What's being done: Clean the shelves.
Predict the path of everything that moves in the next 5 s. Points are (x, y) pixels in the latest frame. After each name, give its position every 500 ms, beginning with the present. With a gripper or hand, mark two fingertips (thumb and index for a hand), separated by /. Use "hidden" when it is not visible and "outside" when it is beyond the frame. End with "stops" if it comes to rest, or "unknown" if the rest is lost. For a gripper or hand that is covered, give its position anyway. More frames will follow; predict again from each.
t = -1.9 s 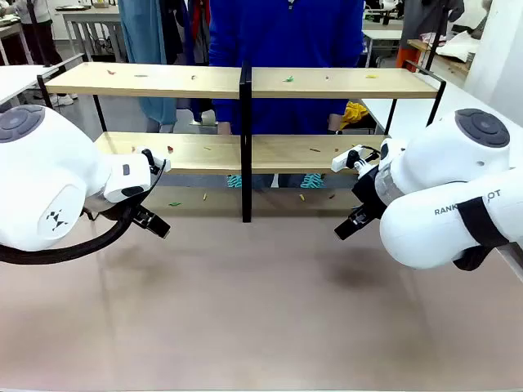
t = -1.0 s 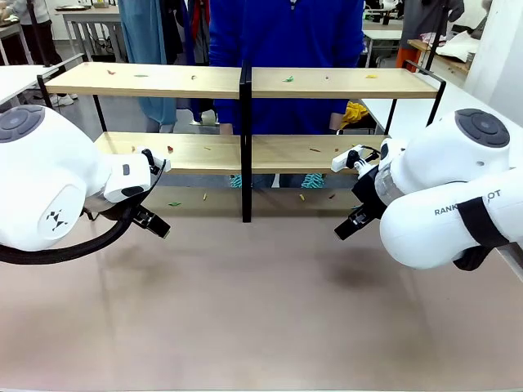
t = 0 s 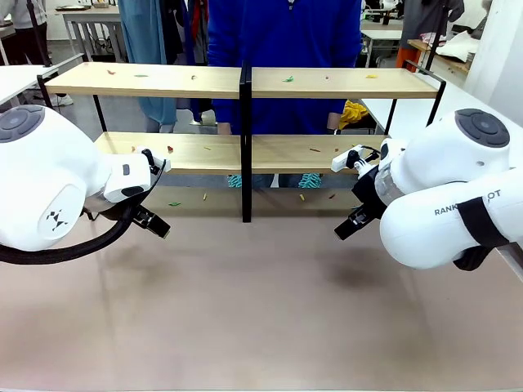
turquoise microfiber duster: (235, 174) (235, 174) (236, 174) (244, 173) (288, 119) hidden hidden hidden hidden hidden (199, 0)
left gripper: (167, 236)/(163, 233) (170, 221)/(167, 218) (85, 153)/(82, 151) (17, 109)/(15, 111) (51, 110)/(48, 113) (51, 71)/(48, 74) (51, 33)/(48, 36) (54, 21)/(50, 24) (61, 33)/(58, 36) (64, 56)/(61, 58) (65, 69)/(62, 72)
right gripper: (338, 237)/(342, 234) (334, 237)/(337, 234) (391, 158)/(395, 157) (419, 117)/(422, 118) (401, 105)/(404, 108) (403, 82)/(407, 85) (405, 58)/(409, 62) (404, 51)/(408, 54) (403, 48)/(407, 52) (400, 57)/(404, 60) (393, 54)/(396, 57)
hand on the left: (232, 158)/(227, 166) (232, 158)/(227, 166) (233, 158)/(228, 166) (235, 150)/(230, 158) (265, 96)/(261, 108) outside outside outside (225, 0)/(215, 0) (228, 0)/(217, 0) (233, 0)/(221, 0)

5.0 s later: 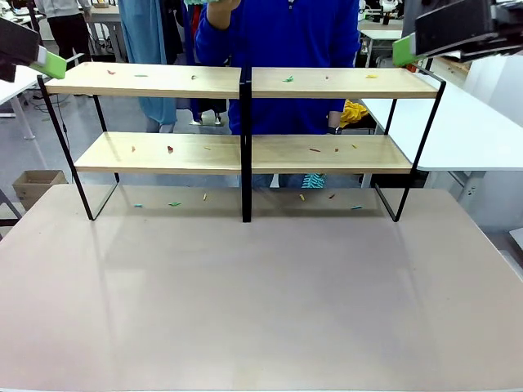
left gripper: (65, 69)/(62, 72) (71, 74)/(68, 76) (76, 78)/(73, 81) (77, 75)/(74, 78) (74, 56)/(70, 59) (75, 57)/(71, 60) (69, 43)/(73, 60) (54, 9)/(74, 58) (64, 0)/(86, 60) (139, 0)/(150, 39) (172, 0)/(181, 29)
right gripper: (393, 54)/(396, 57) (375, 68)/(378, 72) (360, 80)/(362, 83) stops

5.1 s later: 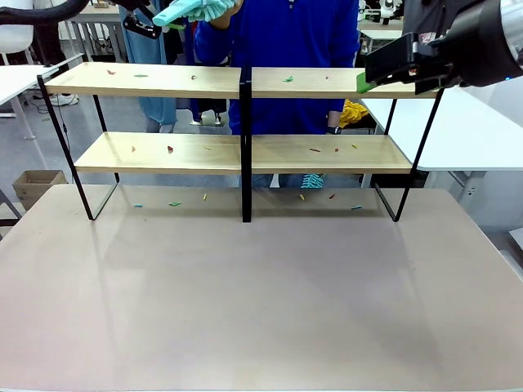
turquoise microfiber duster: (198, 7) (199, 9) (201, 7) (185, 2) (65, 1) hidden hidden hidden hidden hidden hidden
turquoise microfiber duster: (314, 173) (315, 173) (316, 173) (323, 174) (320, 180) (314, 184) (315, 181) (291, 153) (284, 135) (288, 122) (330, 120)
small reddish paper scrap: (337, 149) (337, 149) (337, 149) (337, 149) (337, 149) (337, 149) (337, 149) (337, 149) (337, 149) (337, 149) (358, 152)
left gripper: (176, 0)/(186, 28) (181, 0)/(188, 29) (186, 7)/(190, 17) (164, 2)/(166, 10) outside outside outside outside outside outside outside
hand on the left: (235, 2)/(225, 0) (237, 2)/(227, 0) (239, 2)/(230, 0) (242, 46)/(234, 51) (238, 175)/(236, 180) (221, 181)/(214, 188) (235, 181)/(230, 187) (258, 146)/(251, 153) (276, 116)/(269, 123) (293, 90)/(285, 97) (325, 88)/(319, 100)
hand on the right: (324, 151)/(328, 160) (324, 151)/(328, 160) (326, 151)/(330, 160) (333, 155)/(338, 164) (327, 177)/(331, 185) (316, 181)/(323, 189) (321, 180)/(326, 188) (311, 154)/(314, 163) (314, 145)/(317, 154) (327, 148)/(331, 157) (334, 149)/(339, 158)

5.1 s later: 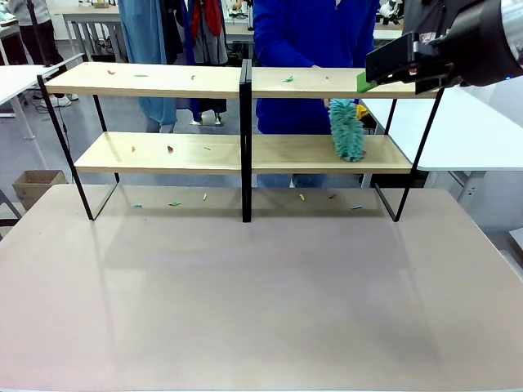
turquoise microfiber duster: hidden (30, 103) (57, 158) (84, 154) (78, 155) (29, 153) (36, 123) (86, 75) (132, 43) (166, 42) (231, 28)
turquoise microfiber duster: (343, 122) (368, 129) (385, 137) (375, 132) (367, 128) (371, 126) (329, 124) (270, 149) (237, 177) hidden (229, 167)
small reddish paper scrap: (364, 153) hidden hidden (384, 220) stops
left gripper: outside outside outside outside (35, 179)/(33, 171) outside outside outside (90, 57)/(87, 51) (149, 49)/(144, 48) (223, 34)/(216, 36)
hand on the left: (334, 91)/(328, 105) (355, 101)/(347, 114) (373, 103)/(364, 115) (356, 96)/(349, 109) (346, 93)/(342, 106) (348, 94)/(344, 105) (310, 104)/(305, 113) (261, 139)/(254, 145) (235, 167)/(229, 173) (230, 173)/(224, 179) (222, 137)/(216, 144)
hand on the right: (335, 149)/(339, 158) (335, 149)/(339, 157) (335, 148)/(339, 157) (335, 148)/(339, 157) (336, 148)/(340, 157) (337, 148)/(341, 157) (338, 150)/(342, 159) (334, 160)/(338, 169) (324, 177)/(326, 185) (317, 180)/(322, 187) (318, 174)/(319, 182)

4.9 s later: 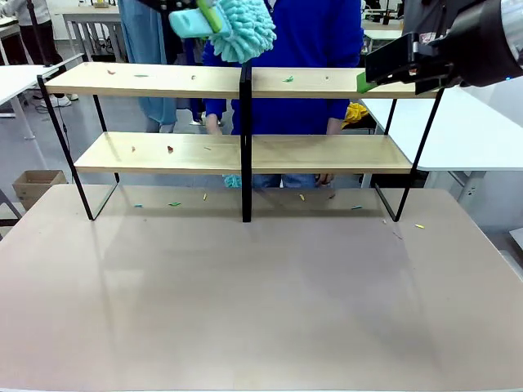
turquoise microfiber duster: (227, 24) (247, 41) (267, 57) (288, 73) (315, 73) (337, 71) (337, 68) (337, 65) (319, 49) (296, 33) (211, 0)
turquoise microfiber duster: (230, 171) (225, 151) (220, 132) (215, 113) (176, 113) (148, 113) (163, 113) (179, 113) (203, 114) (226, 177) hidden
green paper scrap: (288, 79) hidden hidden hidden hidden hidden hidden hidden (382, 223) stops
small pink paper scrap: (327, 78) (327, 78) (327, 78) (327, 78) hidden hidden hidden hidden (397, 252) stops
salmon paper strip: (133, 149) (133, 149) (133, 149) (133, 149) (132, 149) (127, 155) (111, 184) (95, 214) (82, 237) stops
red paper scrap: (170, 149) (170, 149) (170, 149) (170, 149) (150, 148) (131, 154) (119, 190) (107, 225) (97, 254) stops
pale yellow paper strip: (207, 148) hidden hidden hidden hidden hidden hidden hidden (103, 238) stops
left gripper: (218, 30)/(212, 32) (242, 50)/(235, 51) (266, 69)/(257, 70) (289, 88)/(280, 89) (314, 85)/(306, 85) (331, 80)/(323, 81) (318, 72)/(309, 75) (304, 63)/(295, 68) (279, 46)/(273, 54) (254, 30)/(248, 38) outside
hand on the left: (223, 142)/(217, 149) (217, 117)/(210, 125) (210, 93)/(202, 100) (203, 68)/(195, 75) (169, 65)/(159, 72) (144, 65)/(134, 72) (160, 77)/(151, 84) (177, 89)/(168, 96) (200, 98)/(192, 107) (222, 176)/(217, 181) (218, 180)/(212, 186)
hand on the right: (318, 176)/(320, 184) (317, 167)/(319, 175) (316, 157)/(318, 165) (315, 147)/(318, 156) (311, 147)/(314, 156) (308, 147)/(311, 156) (307, 147)/(310, 156) (306, 148)/(309, 157) (305, 148)/(308, 157) (314, 173)/(316, 180) (315, 180)/(319, 187)

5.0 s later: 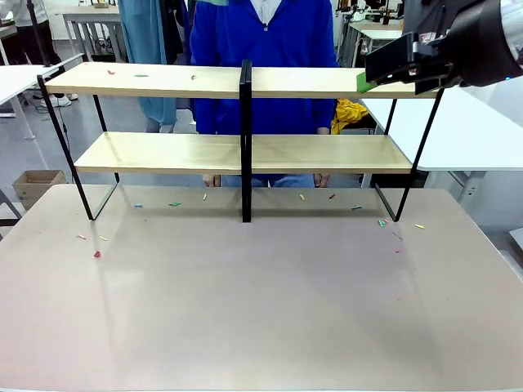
turquoise microfiber duster: (211, 0) (200, 0) (255, 0) (317, 18) (329, 51) (335, 58) (340, 66) (345, 73) (355, 91) (290, 63) (190, 59)
turquoise microfiber duster: hidden (231, 171) (242, 168) (260, 151) (277, 165) (305, 175) (344, 180) (373, 184) (365, 171) (305, 166) (248, 174)
red paper strip: (332, 196) (332, 196) (332, 196) (332, 196) (332, 196) (332, 196) hidden hidden hidden (389, 199) (389, 199)
teal paper strip: (356, 207) (356, 207) (356, 207) (356, 207) (356, 207) (356, 207) hidden hidden (393, 207) stops
left gripper: outside outside outside (309, 43)/(300, 42) (309, 62)/(301, 61) (316, 69)/(308, 68) (321, 78)/(313, 75) (325, 87)/(317, 84) (306, 89)/(300, 93) (243, 60)/(238, 64) (140, 45)/(135, 51)
hand on the left: (218, 180)/(212, 186) (224, 157)/(218, 164) (235, 144)/(228, 151) (255, 125)/(247, 132) (287, 128)/(278, 134) (318, 133)/(309, 138) (337, 133)/(329, 138) (352, 132)/(344, 137) (337, 129)/(331, 136) (274, 131)/(266, 138) (242, 156)/(236, 163)
hand on the right: (315, 180)/(319, 187) (314, 169)/(318, 177) (318, 159)/(321, 167) (325, 153)/(328, 162) (338, 151)/(341, 160) (343, 150)/(346, 159) outside outside outside (340, 154)/(343, 163) (328, 173)/(330, 180)

